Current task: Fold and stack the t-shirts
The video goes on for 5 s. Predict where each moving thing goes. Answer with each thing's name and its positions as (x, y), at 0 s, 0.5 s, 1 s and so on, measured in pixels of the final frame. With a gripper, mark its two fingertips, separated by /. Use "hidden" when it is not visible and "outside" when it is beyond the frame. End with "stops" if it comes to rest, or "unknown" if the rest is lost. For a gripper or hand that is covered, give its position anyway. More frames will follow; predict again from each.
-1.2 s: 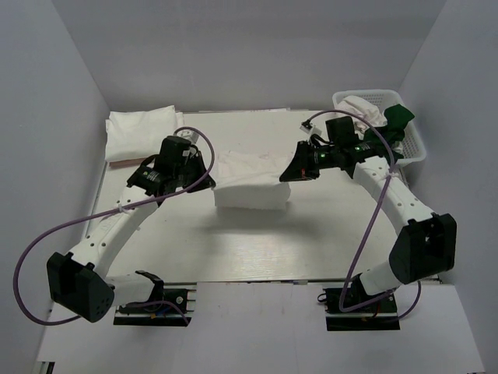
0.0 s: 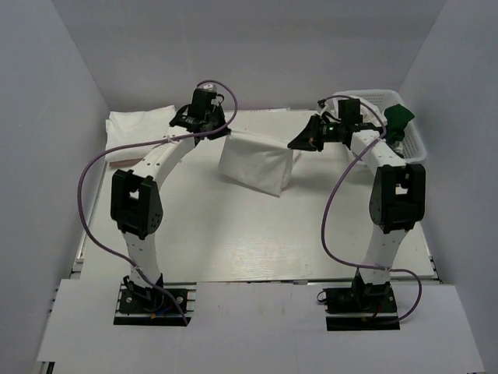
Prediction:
white t-shirt: (258, 161) (265, 155) (266, 154) (264, 166) (261, 181) (259, 191) (259, 191) (259, 191) (259, 191) (259, 191) (239, 173)
robot's left gripper: (228, 131)/(228, 131) (233, 121)/(251, 115) (243, 128)/(260, 123) (242, 158)/(258, 153) (223, 200)/(242, 197) (232, 166)/(251, 164) (238, 166)/(255, 162) (231, 165)/(250, 162) (214, 185)/(235, 184) (235, 187)/(237, 187) (223, 162)/(223, 162)
robot's right gripper: (289, 146)/(289, 146) (293, 125)/(304, 135) (283, 118)/(296, 126) (279, 145)/(292, 155) (270, 175)/(286, 181) (269, 160)/(284, 163) (269, 164)/(281, 171) (273, 153)/(285, 157) (285, 169)/(300, 169) (288, 171)/(304, 171) (290, 170)/(307, 169)

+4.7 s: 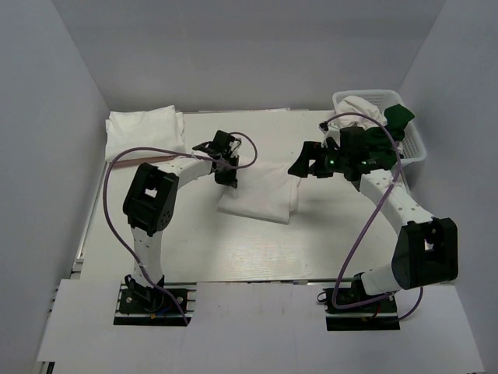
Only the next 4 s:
white t-shirt: (259, 191) (228, 163) (169, 130) (155, 125) (150, 130) (147, 131) stops
robot's left gripper: (235, 185)/(235, 185) (209, 140)/(210, 141) (163, 107)/(164, 107) (138, 100)/(138, 100) (126, 114)/(126, 114) (109, 117)/(119, 117) (92, 124)/(116, 119) (113, 127)/(135, 116) (162, 167)/(183, 156)
robot's right gripper: (289, 171)/(306, 170) (290, 169)/(307, 169) (290, 170)/(308, 169) (290, 168)/(308, 168) (289, 165)/(307, 165) (288, 163)/(305, 165) (288, 163)/(306, 165) (294, 162)/(313, 162) (303, 175)/(323, 177)

